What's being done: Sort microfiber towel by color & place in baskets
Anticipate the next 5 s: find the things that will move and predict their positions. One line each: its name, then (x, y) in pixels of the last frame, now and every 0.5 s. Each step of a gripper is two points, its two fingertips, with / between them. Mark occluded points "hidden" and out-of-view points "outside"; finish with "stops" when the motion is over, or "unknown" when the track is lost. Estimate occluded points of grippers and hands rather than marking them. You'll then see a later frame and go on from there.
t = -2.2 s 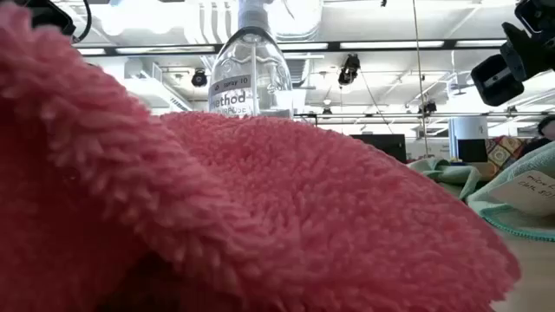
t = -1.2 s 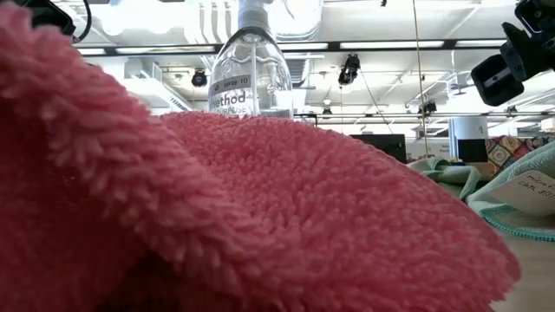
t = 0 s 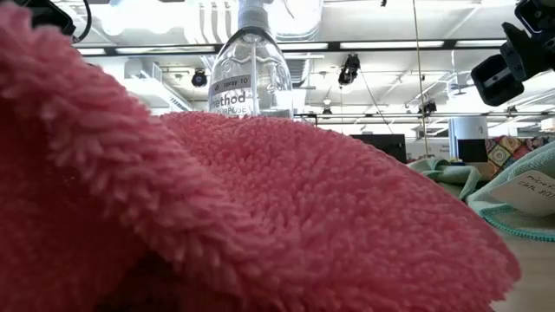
robot's left gripper: (75, 12)/outside (75, 12)/outside (75, 12)/outside (75, 12)/outside (75, 12)/outside (75, 12)/outside (78, 12)/outside (96, 29)/(83, 16) (108, 38)/(98, 25) (123, 13)/(114, 1) outside

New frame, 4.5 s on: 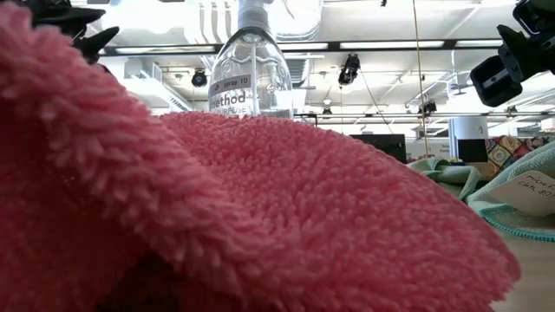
robot's left gripper: (123, 14)/(114, 2) outside outside outside outside outside outside outside (78, 10)/outside (28, 83)/(23, 72) (9, 94)/(2, 82)
robot's right gripper: (528, 21)/(504, 40) (528, 21)/(504, 40) (523, 23)/(499, 41) (519, 21)/(497, 40) (500, 19)/(488, 41) (490, 23)/(480, 45) outside/(473, 1) outside (451, 5)/(447, 21) (443, 4)/(441, 21) (443, 3)/(442, 20)

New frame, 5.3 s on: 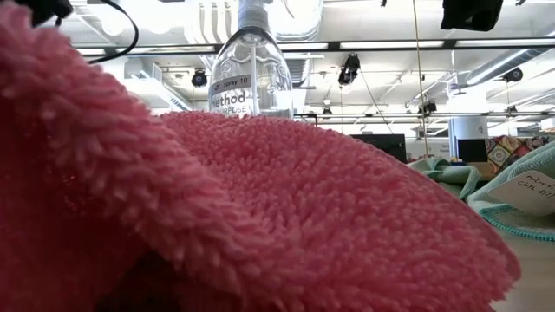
robot's left gripper: (13, 111)/(6, 101) (20, 136)/(13, 129) (8, 149)/(2, 143) (6, 156)/outside (10, 176)/(2, 166) (9, 193)/(4, 190) (55, 158)/(55, 157) (99, 97)/(99, 96) (156, 14)/(156, 14) (142, 12)/(142, 13) (136, 39)/(142, 43)
robot's right gripper: (447, 7)/(446, 24) (447, 7)/(446, 23) (447, 7)/(446, 23) (447, 7)/(445, 23) (449, 7)/(446, 24) (463, 20)/(460, 34) (467, 23)/(464, 37) (467, 24)/(462, 38) (468, 25)/(461, 38) (467, 25)/(461, 38) (459, 28)/(454, 40)

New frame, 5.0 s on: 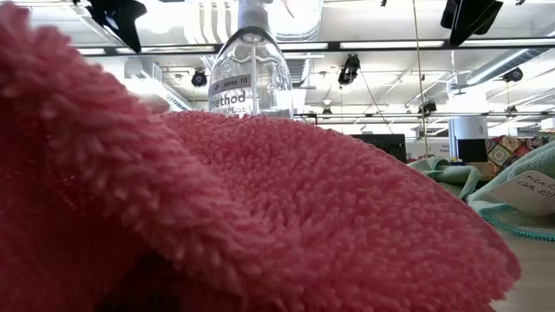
pink microfiber towel: (208, 208) (208, 208) (208, 208) (208, 208) (208, 208) (207, 208) (202, 210) (200, 211) (199, 212) (189, 198) (169, 161)
robot's left gripper: (136, 39)/(142, 43) (130, 49)/(135, 46) (128, 15)/outside (133, 34)/(133, 4) (116, 70)/(112, 29) (100, 101)/(100, 55) (69, 211)/(67, 189) (65, 252)/(69, 244) (69, 247)/(69, 247) (84, 142)/(84, 142) (119, 63)/(119, 62)
robot's right gripper: (459, 28)/(454, 40) (459, 28)/(454, 40) (461, 29)/(455, 41) (461, 29)/(455, 41) (471, 26)/(464, 39) (490, 40)/(481, 50) stops

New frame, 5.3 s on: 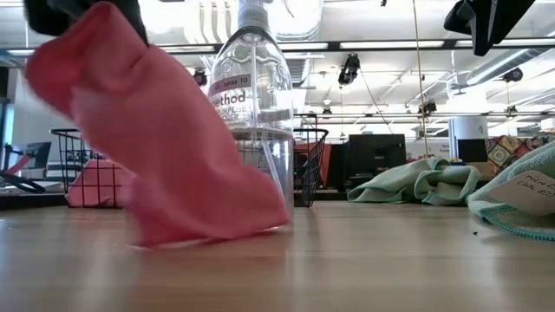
pink microfiber towel: (156, 139) (160, 118) (148, 97) (129, 89) (128, 114) (131, 147) (132, 166) stops
robot's left gripper: (157, 33)/(157, 33) (164, 35)/(164, 34) (143, 35)/(143, 35) (124, 20)/(124, 20) (133, 24)/(139, 24) (117, 40)/(125, 34) (109, 38)/(114, 30) (59, 0)/outside outside outside outside
robot's right gripper: (491, 41)/(480, 51) (488, 45)/(474, 53) (465, 47)/(458, 53) (448, 37)/(443, 45) (442, 39)/(438, 45) (442, 39)/(438, 45) (429, 42)/(427, 46) (439, 45)/(435, 49) (411, 22)/(407, 29) (390, 9)/(391, 20) (392, 13)/(393, 25)

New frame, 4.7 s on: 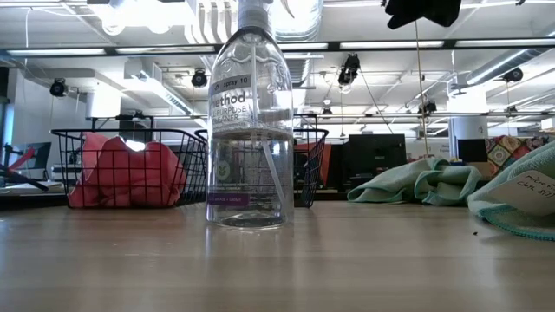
light green microfiber towel: hidden hidden hidden hidden hidden hidden hidden hidden (16, 130) (120, 57) (184, 44)
robot's right gripper: (390, 12)/(392, 24) (393, 12)/(394, 24) (406, 25)/(405, 35) (416, 30)/(414, 40) (420, 32)/(418, 41) stops

